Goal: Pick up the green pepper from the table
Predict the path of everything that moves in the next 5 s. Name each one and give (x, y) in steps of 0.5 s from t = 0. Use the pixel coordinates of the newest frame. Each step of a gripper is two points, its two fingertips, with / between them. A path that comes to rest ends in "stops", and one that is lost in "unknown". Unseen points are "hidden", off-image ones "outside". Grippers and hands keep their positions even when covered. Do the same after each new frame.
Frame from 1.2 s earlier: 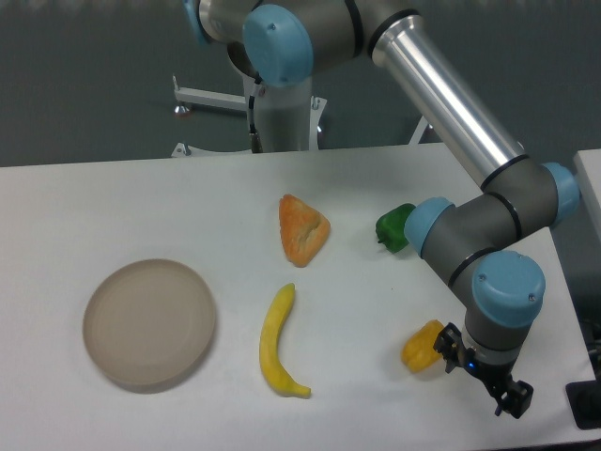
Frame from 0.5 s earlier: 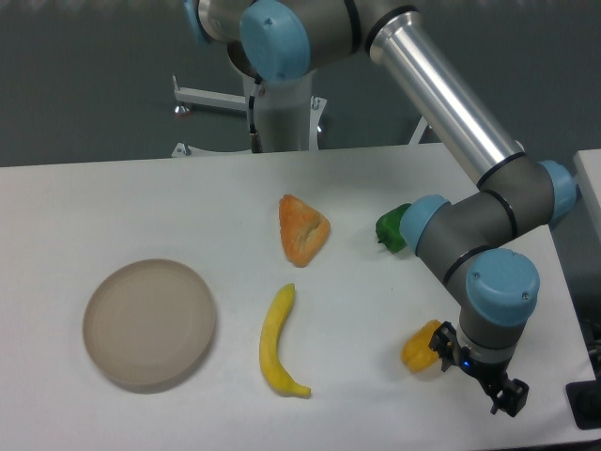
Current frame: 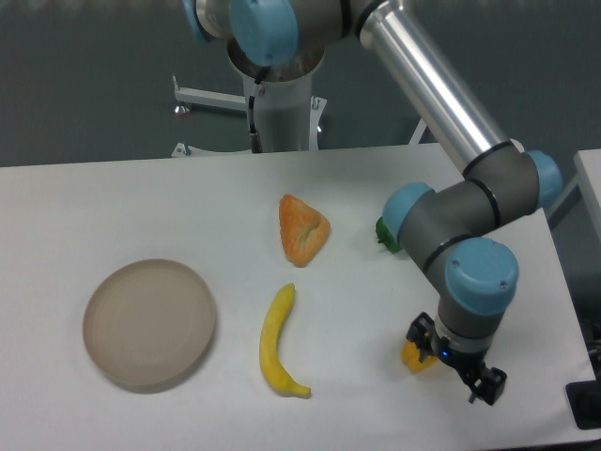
green bell pepper: (400, 227) (400, 227) (400, 227) (400, 227) (400, 227) (400, 227) (400, 227) (400, 227) (400, 228) (404, 231) (432, 248)
gripper: (476, 398)/(429, 361) (435, 350)/(391, 315) (447, 259)/(409, 224) (442, 230)/(406, 197) (436, 228)/(401, 195) (428, 229)/(394, 197) (421, 231)/(388, 199) (419, 235)/(385, 202) (418, 236)/(384, 204) (410, 231)/(397, 219) (441, 250)/(427, 238)

